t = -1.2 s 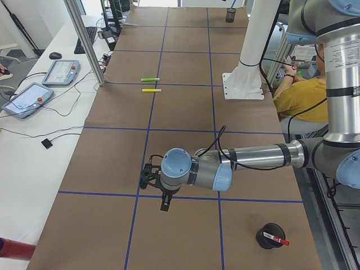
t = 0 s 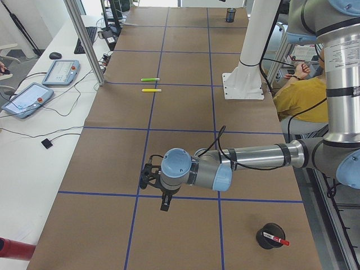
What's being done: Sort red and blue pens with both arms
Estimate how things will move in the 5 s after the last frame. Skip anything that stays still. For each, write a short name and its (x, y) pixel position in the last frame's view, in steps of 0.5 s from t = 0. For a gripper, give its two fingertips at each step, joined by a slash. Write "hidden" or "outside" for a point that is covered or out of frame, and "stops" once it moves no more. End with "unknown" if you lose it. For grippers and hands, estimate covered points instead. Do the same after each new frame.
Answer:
right gripper: outside outside outside outside (214, 8)/(213, 7) (199, 11)/(198, 10) (186, 12)/(186, 11) (178, 10)/(178, 9) (175, 8)/(175, 7) outside outside

